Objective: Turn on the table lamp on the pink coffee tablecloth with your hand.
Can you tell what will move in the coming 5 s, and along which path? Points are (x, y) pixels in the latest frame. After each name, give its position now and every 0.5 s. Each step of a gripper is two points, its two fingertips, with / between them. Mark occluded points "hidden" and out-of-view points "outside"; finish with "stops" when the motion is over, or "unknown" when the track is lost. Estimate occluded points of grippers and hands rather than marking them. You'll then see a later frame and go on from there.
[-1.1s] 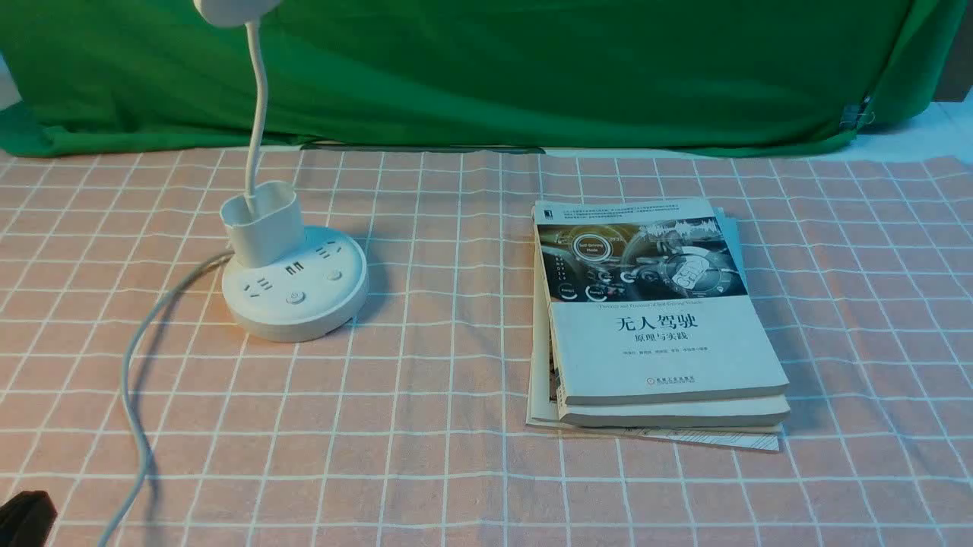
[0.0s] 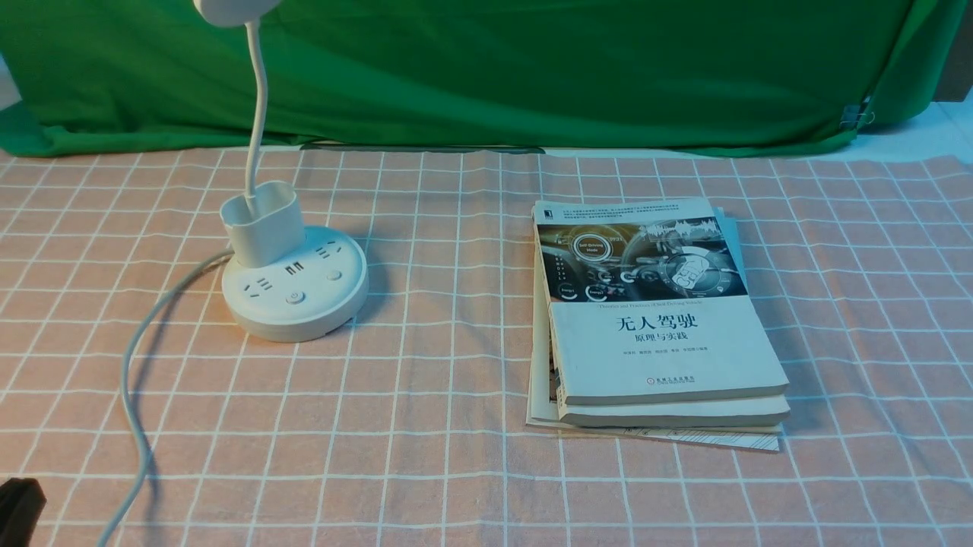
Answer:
robot's left gripper: (3, 492)/(8, 493) outside outside (155, 315)/(158, 315) (295, 274)/(298, 274) (329, 260)/(332, 260) (333, 271)/(336, 271) (312, 288)/(315, 289) (197, 272)/(200, 273) (120, 376)/(124, 376) outside

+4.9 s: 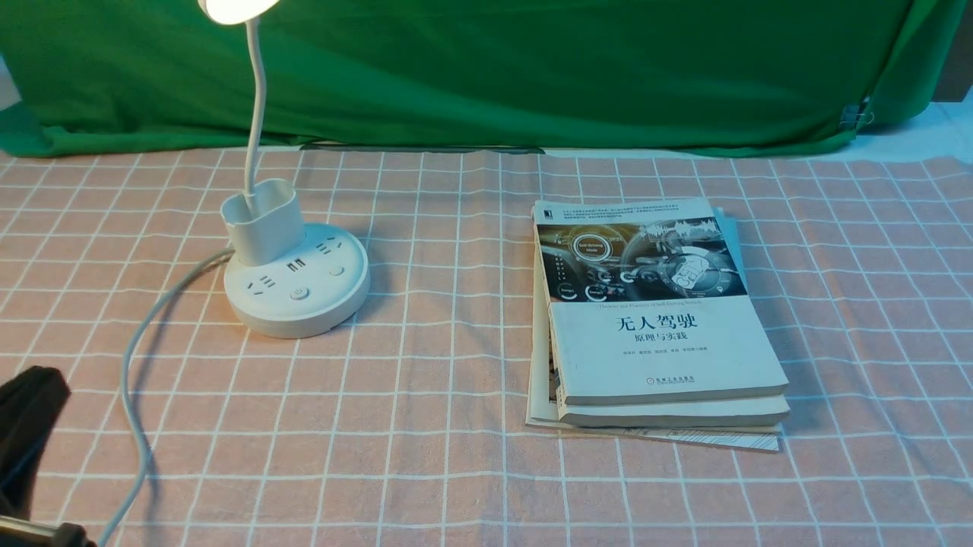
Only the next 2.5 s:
robot's left gripper: (42, 375)/(47, 376) outside outside stops

